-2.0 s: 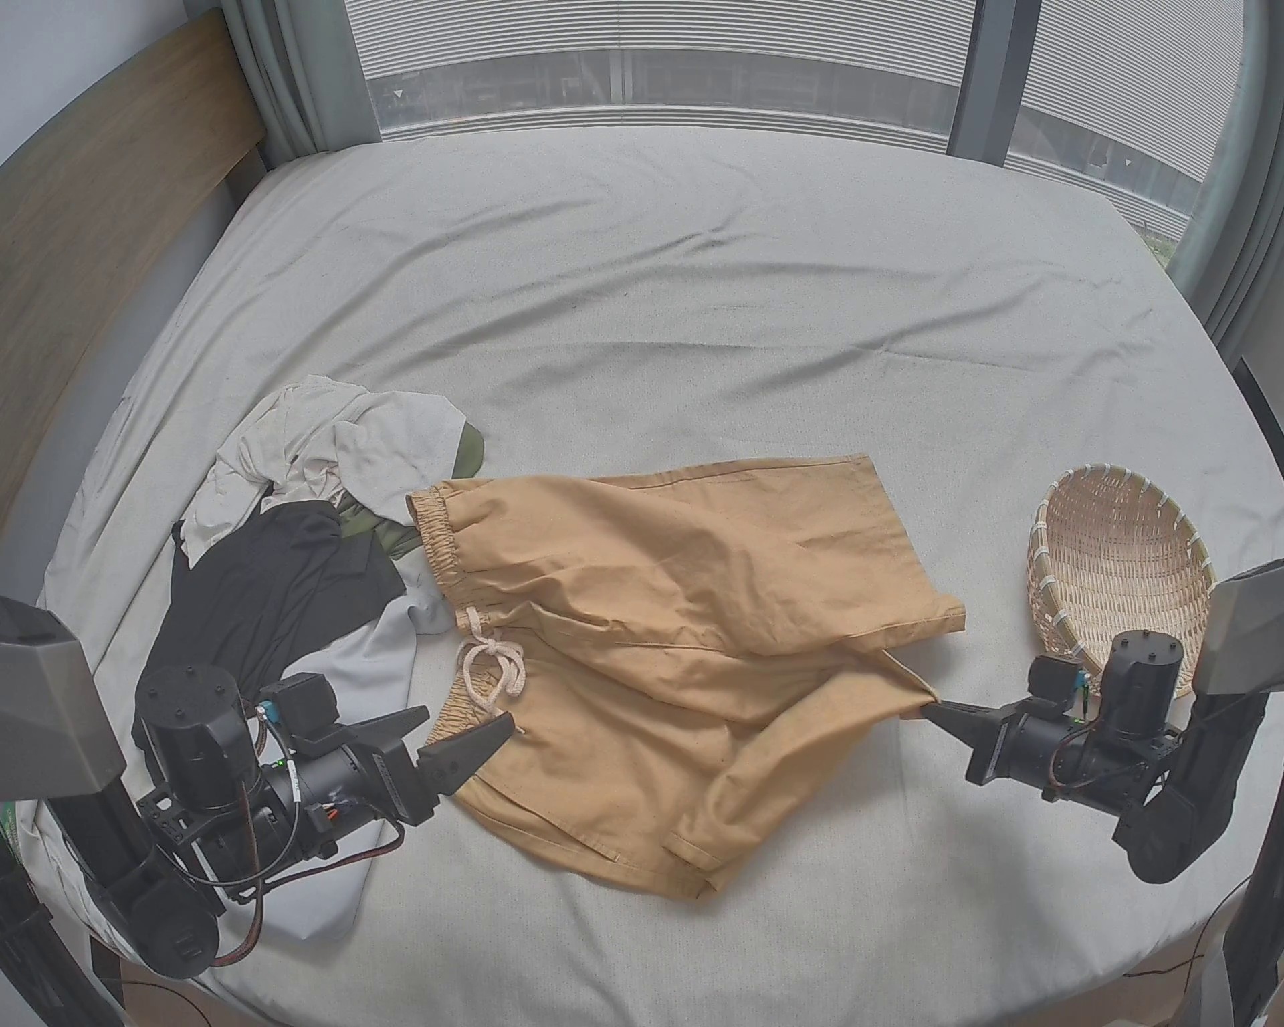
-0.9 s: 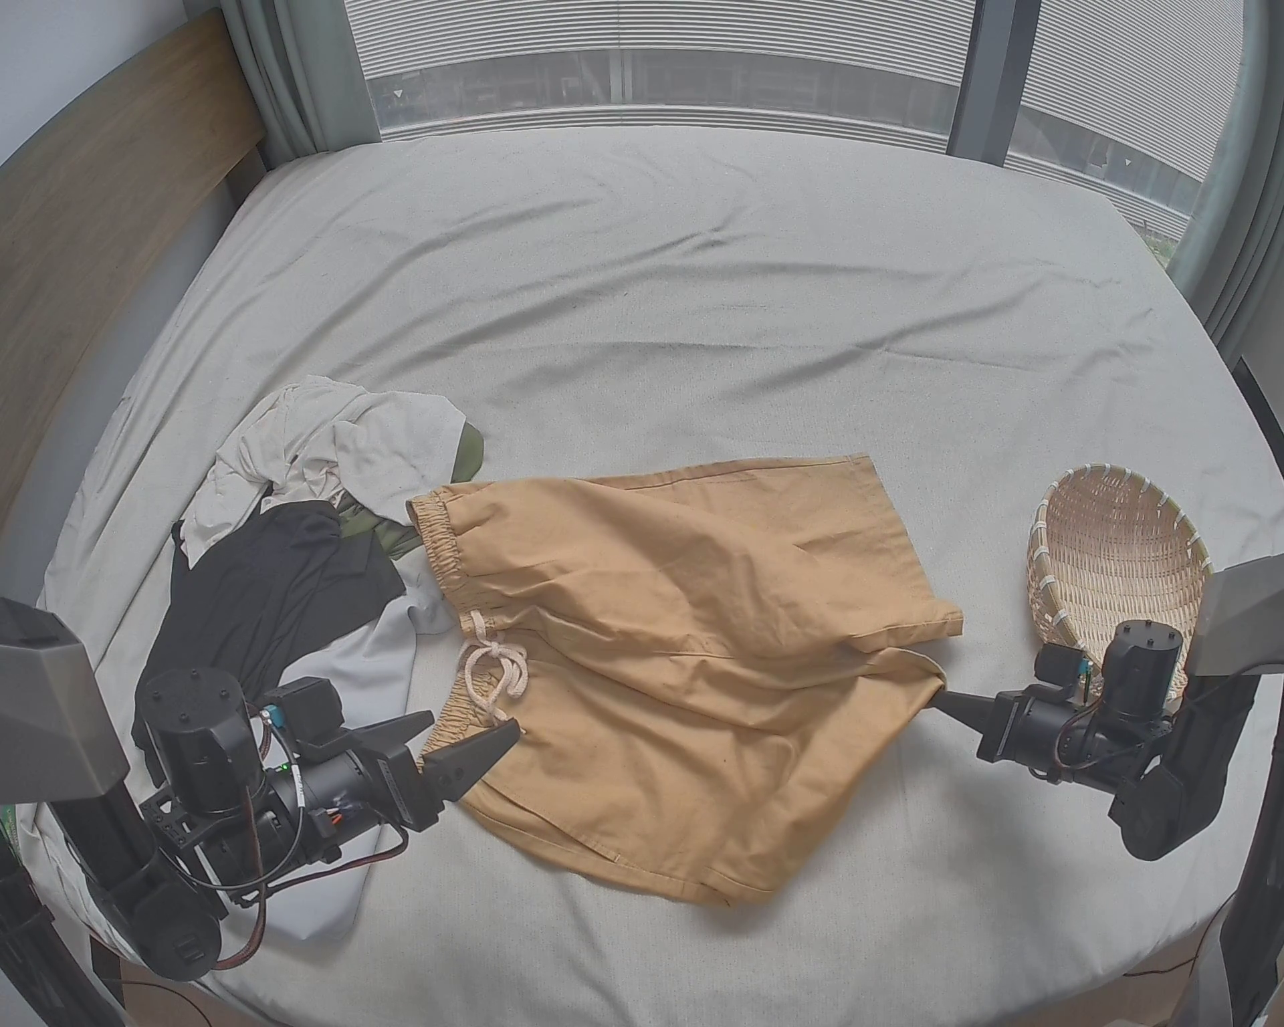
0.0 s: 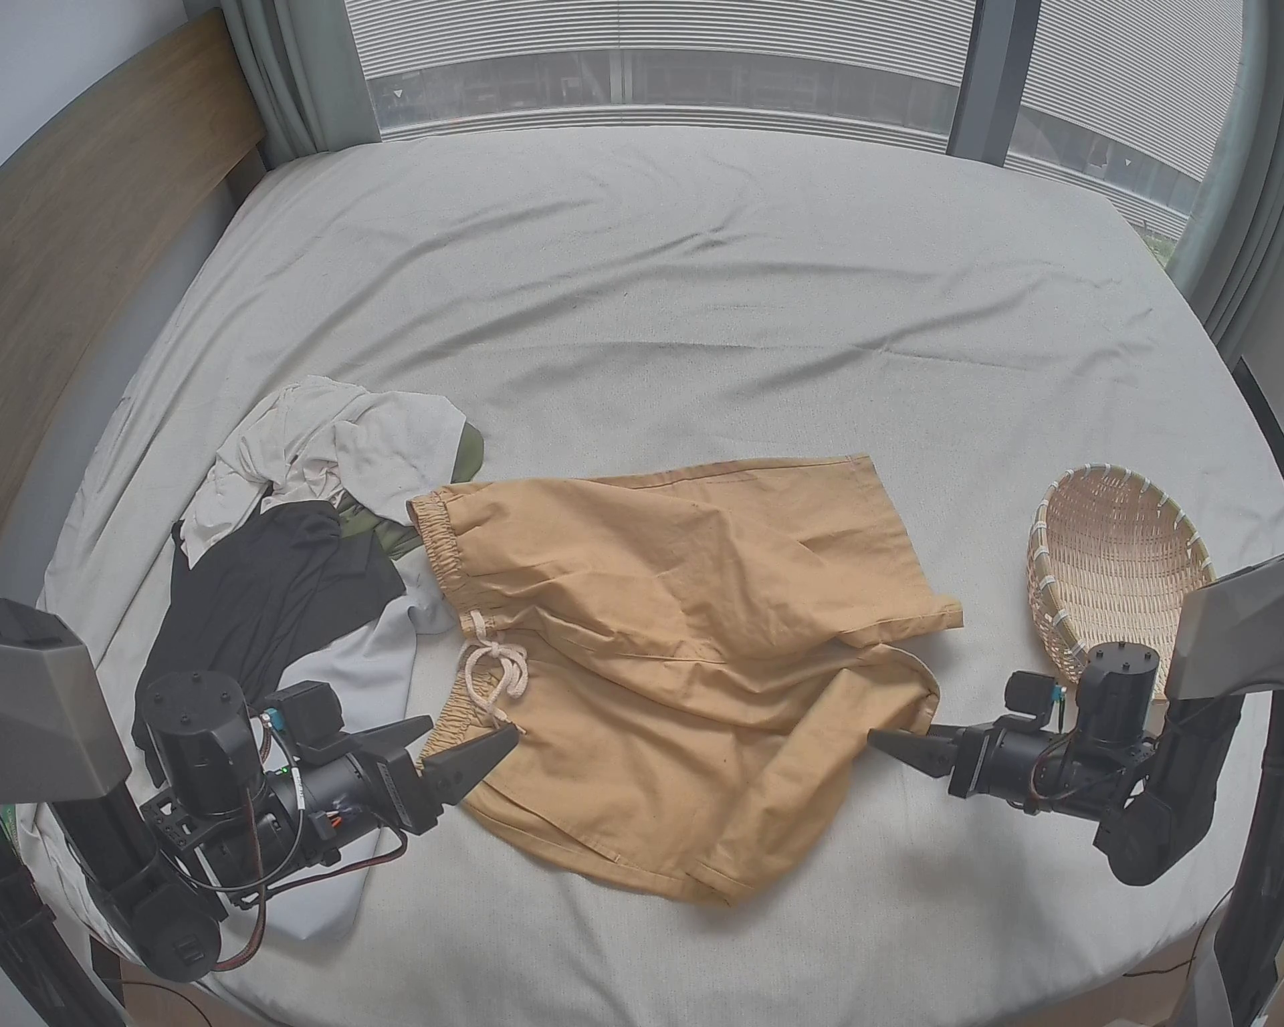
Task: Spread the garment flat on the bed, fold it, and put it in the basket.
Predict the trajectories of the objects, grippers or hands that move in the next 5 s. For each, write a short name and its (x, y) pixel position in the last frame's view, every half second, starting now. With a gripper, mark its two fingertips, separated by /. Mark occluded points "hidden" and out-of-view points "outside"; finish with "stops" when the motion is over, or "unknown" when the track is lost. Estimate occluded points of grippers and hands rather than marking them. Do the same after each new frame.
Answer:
robot's left gripper: (430, 719)/(512, 732) (427, 721)/(509, 733) (424, 717)/(507, 728) (423, 717)/(505, 727) (425, 717)/(507, 727) (426, 717)/(508, 727) (421, 716)/(503, 726) (418, 714)/(499, 723) (423, 735)/(504, 744) (406, 762)/(486, 765) (410, 775)/(486, 769)
robot's right gripper: (870, 738)/(919, 730) (812, 807)/(866, 789) (770, 793)/(826, 783) (765, 787)/(819, 783) (865, 750)/(907, 760) (839, 801)/(889, 812) (799, 771)/(822, 778) (859, 761)/(863, 762) (950, 763)/(953, 764) (934, 761)/(972, 772) (924, 760)/(979, 777)

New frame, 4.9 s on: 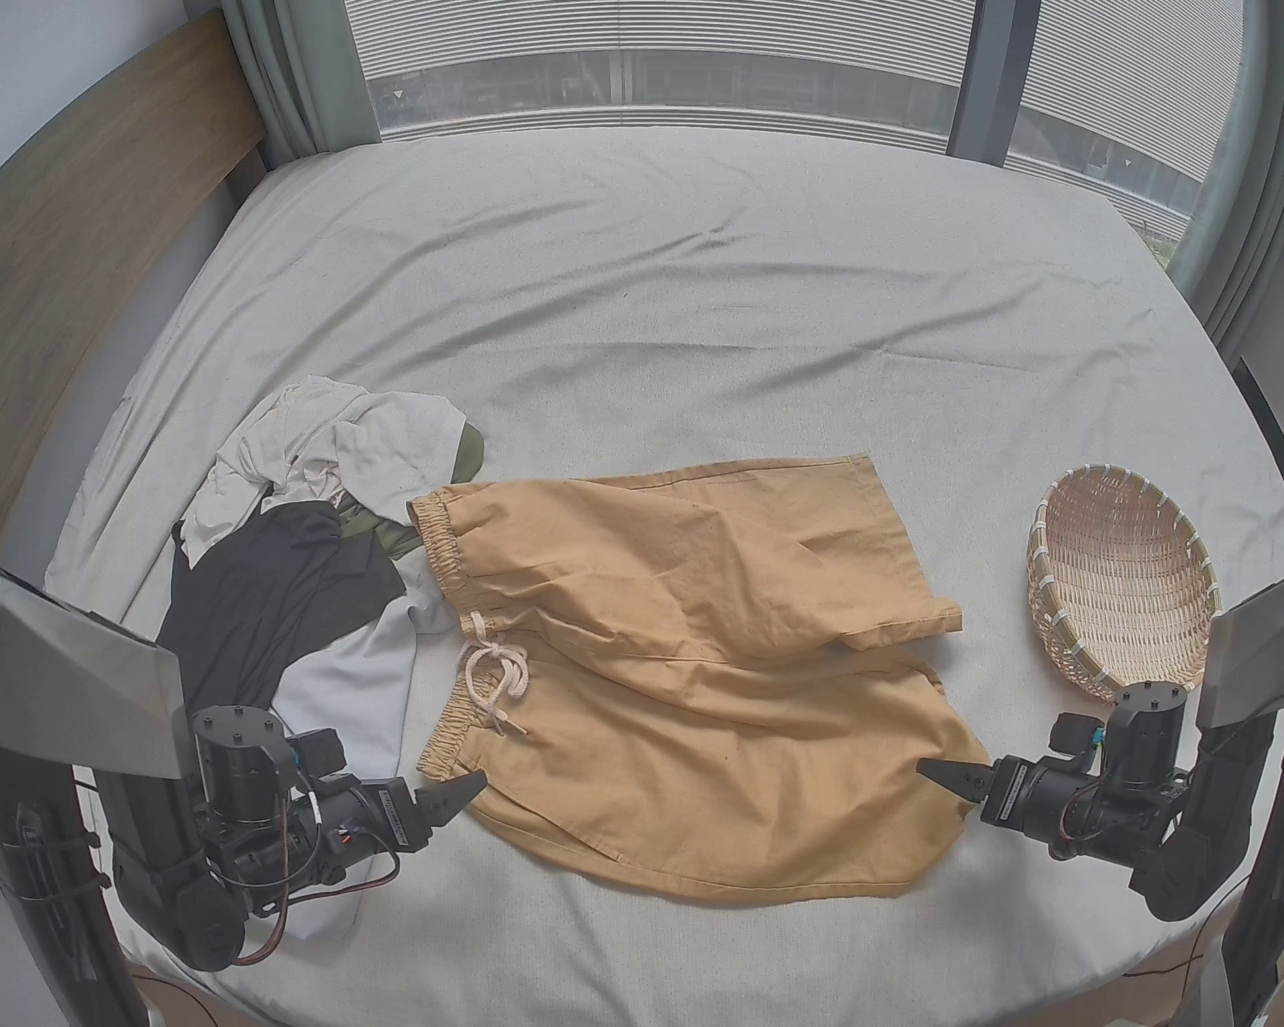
robot's left gripper: (406, 780)/(483, 776) (426, 757)/(480, 750) (429, 772)/(435, 771) (403, 775)/(409, 775) stops
robot's right gripper: (924, 760)/(979, 777) (926, 754)/(981, 771) (924, 763)/(979, 779) (886, 792)/(945, 803) (839, 855)/(901, 851) (875, 812)/(934, 818) (889, 714)/(935, 748) (893, 646)/(931, 692) (928, 628)/(965, 674) (917, 654)/(952, 681) (952, 646)/(955, 648)

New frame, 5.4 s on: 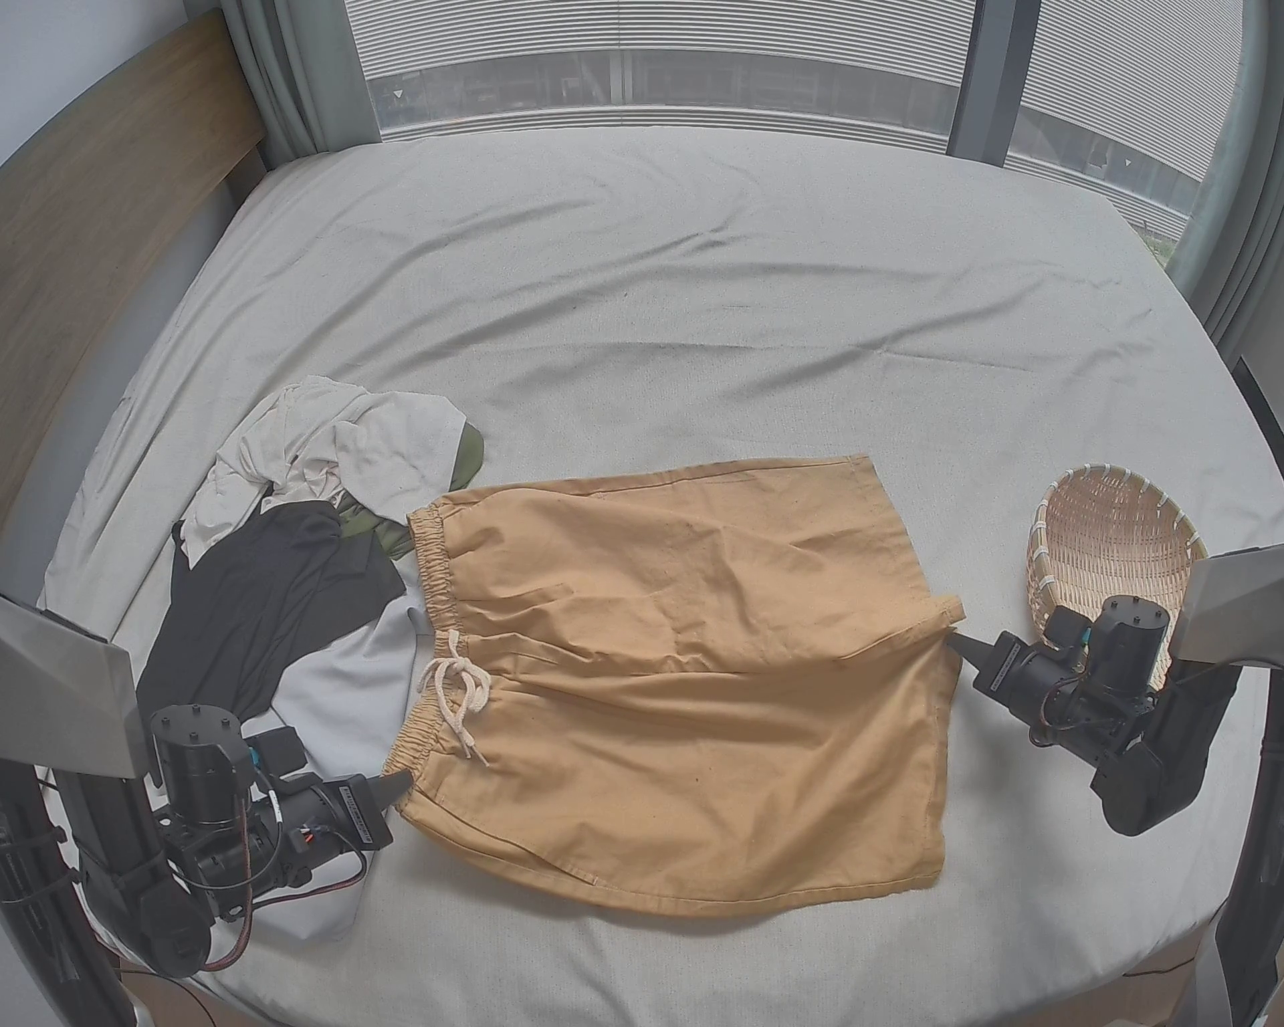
tan drawstring shorts: (688, 686) (687, 687) (686, 688) (686, 688) (687, 688) (688, 688) (689, 694) (691, 703) (693, 712) stops
robot's left gripper: (402, 778)/(408, 777) (403, 780)/(409, 779) (402, 778)/(408, 777) (403, 777)/(409, 777) (402, 777)/(408, 776) (399, 776)/(406, 775) (398, 776)/(405, 775) (415, 781)/(421, 780) (413, 861)/(419, 862) stops
robot's right gripper: (955, 632)/(959, 634) (945, 689)/(996, 713) (878, 880)/(943, 870) (896, 871)/(902, 870) (917, 872)/(924, 871) (888, 872)/(953, 864) (922, 875)/(925, 875) (955, 873)/(958, 872) (966, 908)/(969, 908) (966, 907)/(970, 907) (915, 918)/(984, 908)

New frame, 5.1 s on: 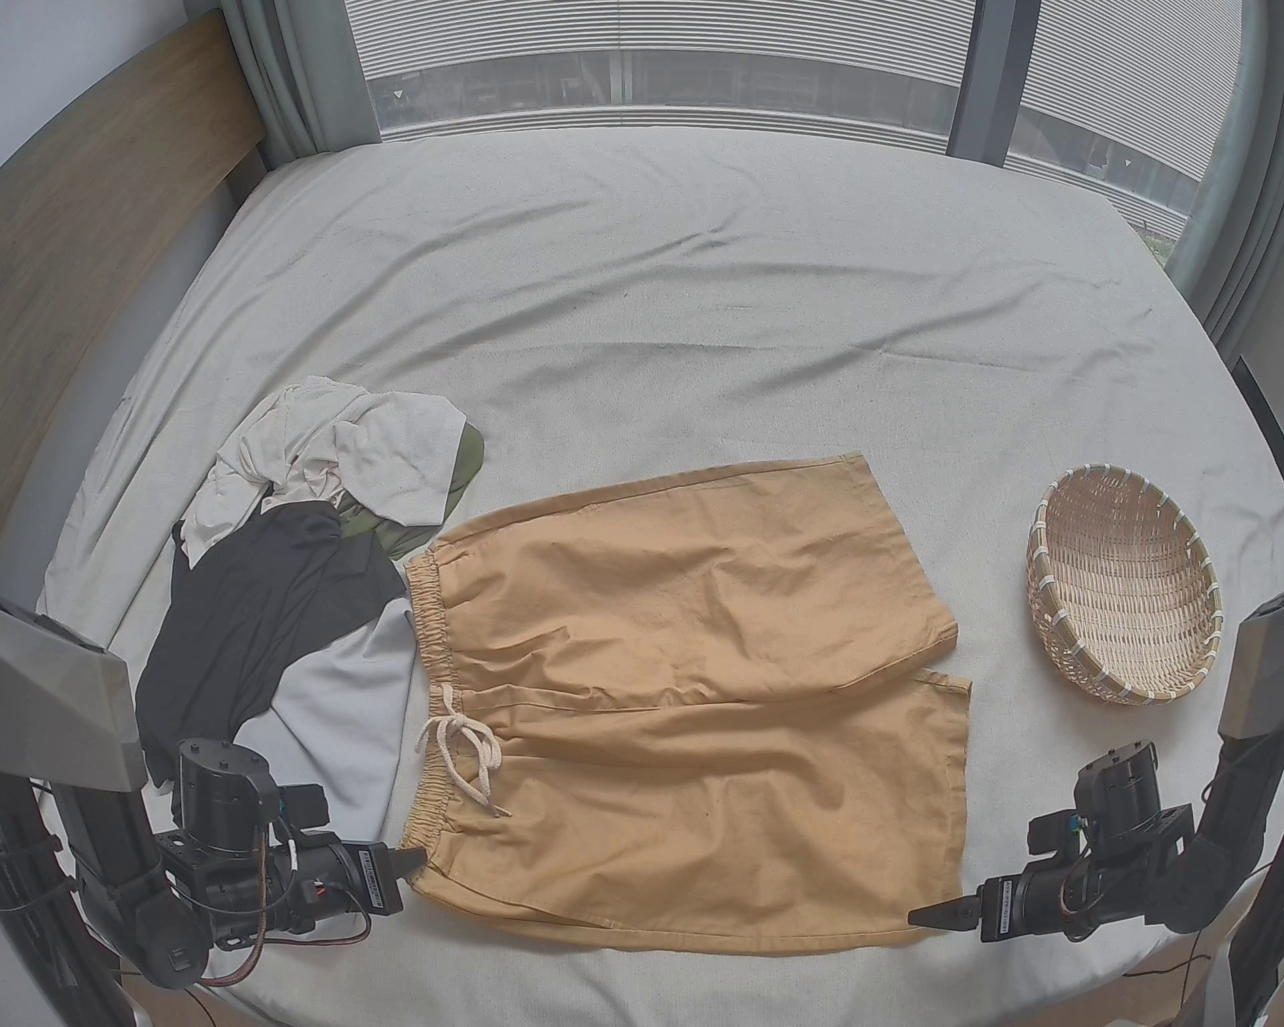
tan drawstring shorts: (694, 716) (694, 716) (694, 714) (694, 683) (694, 653) (694, 622) (695, 601) (697, 593) (697, 589) (692, 596) (683, 604)
robot's left gripper: (416, 853)/(423, 854) (416, 853)/(422, 853) (415, 838)/(422, 838) (418, 855)/(425, 856) (393, 717)/(398, 716) (372, 663)/(377, 662) (369, 654)/(373, 652) (375, 612)/(380, 609) (394, 605)/(398, 601) (389, 599)/(403, 586) (354, 609)/(406, 559)
robot's right gripper: (912, 911)/(981, 901) (938, 915)/(946, 914) (953, 922)/(957, 921) (964, 905)/(967, 904) (1000, 733)/(1002, 734) (1010, 564)/(1012, 566) (989, 472)/(992, 475) (961, 446)/(964, 449) (921, 423)/(924, 426) (892, 435)/(903, 446) (880, 435)/(927, 475)

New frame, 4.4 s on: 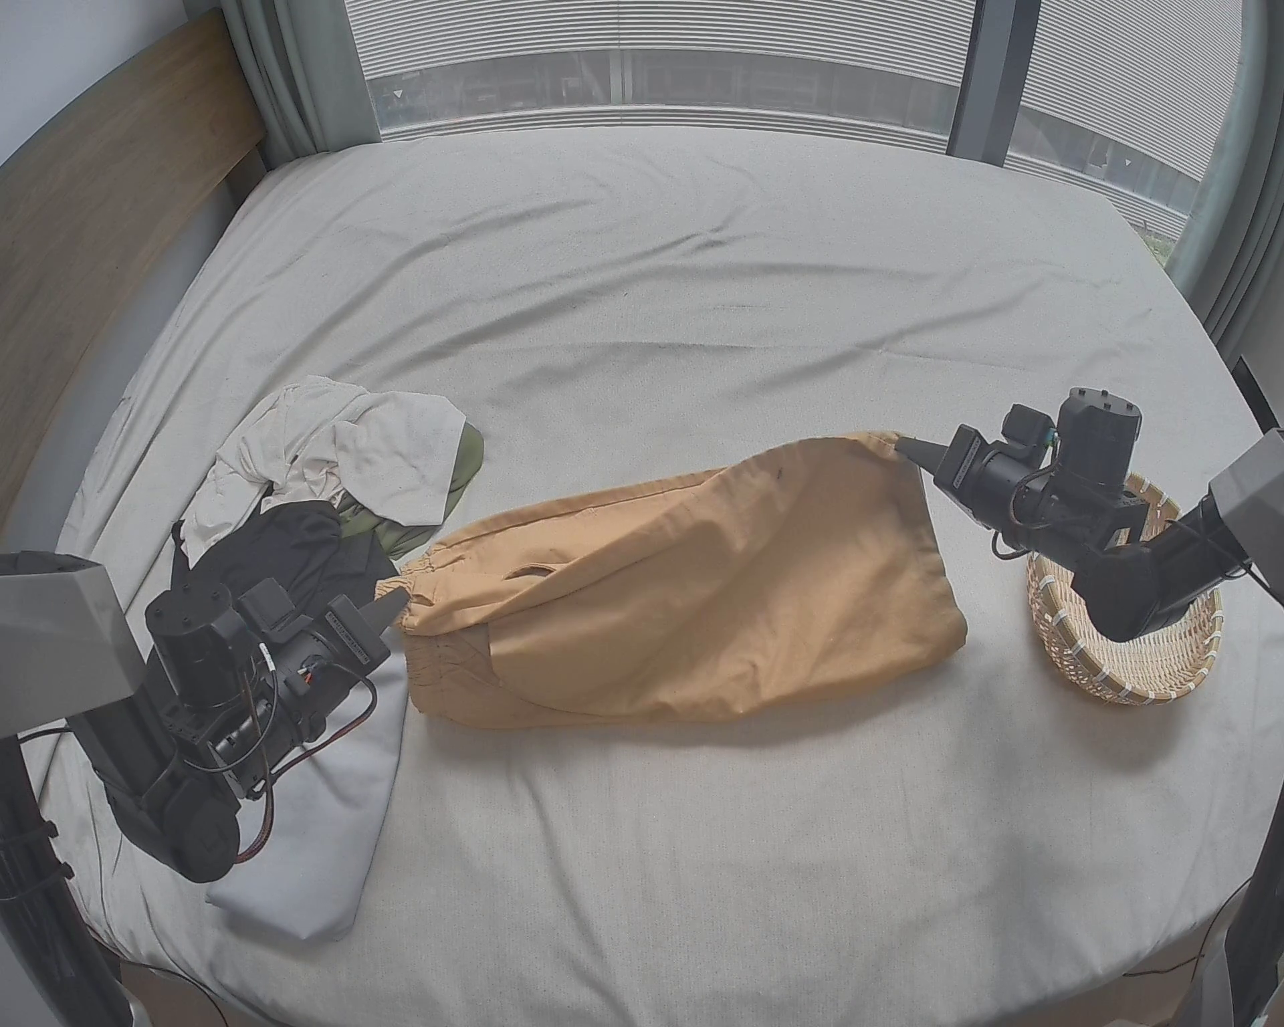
tan drawstring shorts: (694, 594) (684, 604) (681, 604) (680, 604) (680, 604) (680, 604) (680, 604) (695, 618) (733, 645) (752, 657) (752, 658)
robot's left gripper: (396, 596)/(402, 591) (355, 607)/(406, 557) (379, 675)/(437, 635) (392, 726)/(460, 711) (389, 721)/(443, 716) (385, 731)/(437, 724) (378, 738)/(431, 726) (380, 753)/(434, 738) (398, 764)/(457, 751) (425, 762)/(486, 750) (475, 741)/(543, 730)
robot's right gripper: (899, 439)/(902, 442) (877, 414)/(924, 454) (908, 534)/(953, 581) (896, 617)/(946, 662) (857, 654)/(912, 693) (832, 592)/(885, 631) (833, 598)/(860, 617) (848, 634)/(853, 637) (934, 668)/(940, 671) (917, 671)/(968, 689) (935, 705)/(989, 715)

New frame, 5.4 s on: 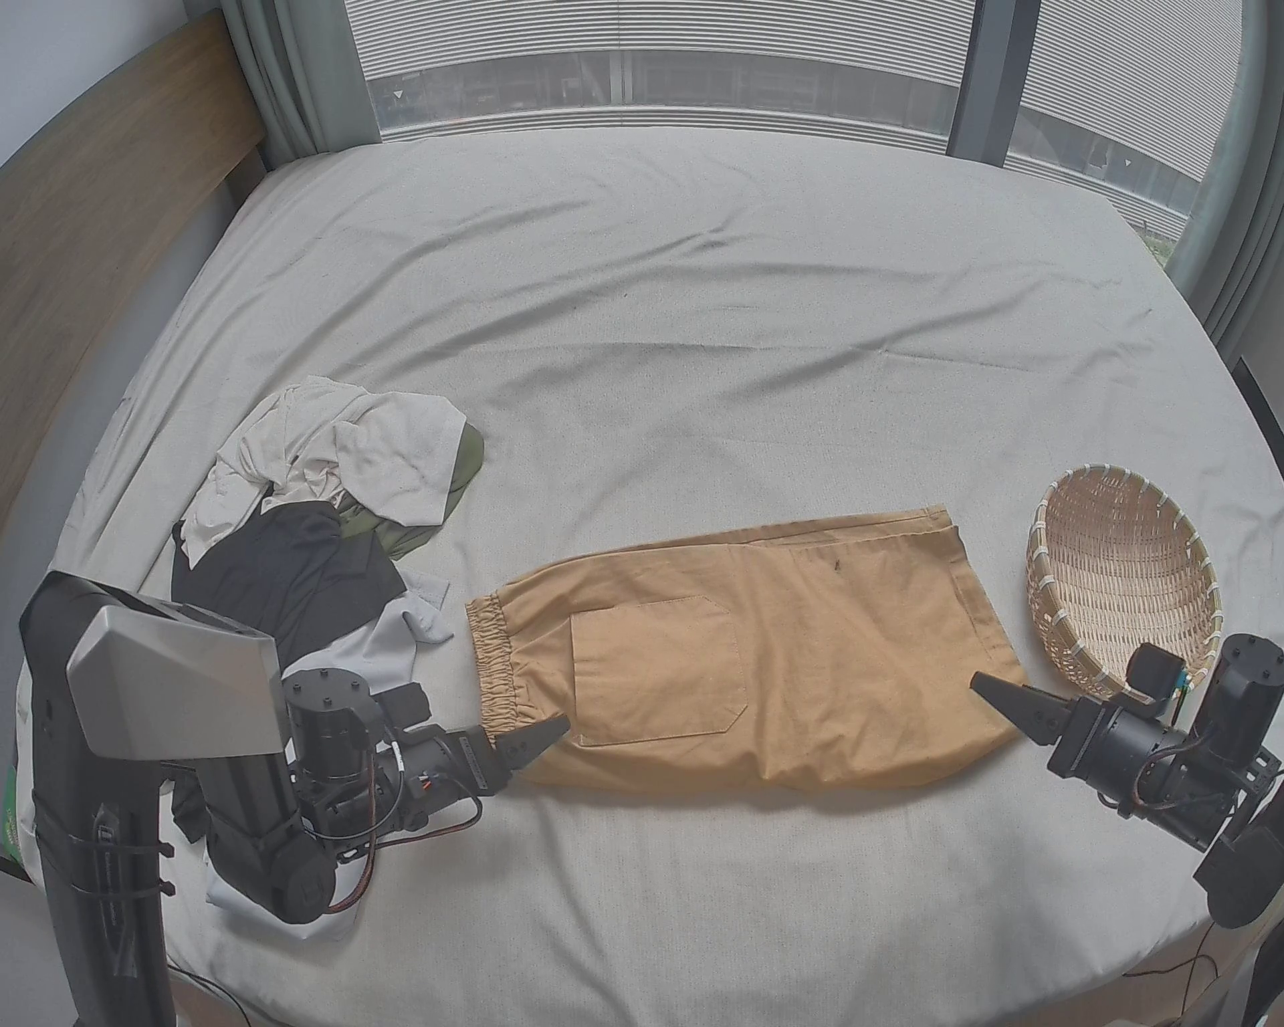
tan drawstring shorts: (752, 658) (752, 658) (722, 680) (680, 698) (646, 709) (669, 705) (691, 701) (718, 699) (750, 703) (757, 708) (760, 710)
robot's left gripper: (498, 728)/(565, 718) (518, 709)/(561, 702) (490, 731)/(500, 728) (422, 759)/(432, 757) (377, 752)/(386, 748) (393, 724)/(402, 721) (527, 660)/(535, 658) (662, 658)/(673, 657) (763, 676)/(775, 676) (769, 700)/(811, 702) (704, 718)/(794, 721)
robot's right gripper: (984, 669)/(1030, 680) (993, 659)/(1037, 670) (993, 659)/(1037, 671) (986, 657)/(1029, 671) (985, 653)/(1027, 669) (983, 649)/(1025, 667) (984, 647)/(1024, 668) (972, 651)/(1011, 670) (976, 644)/(1013, 665) stops

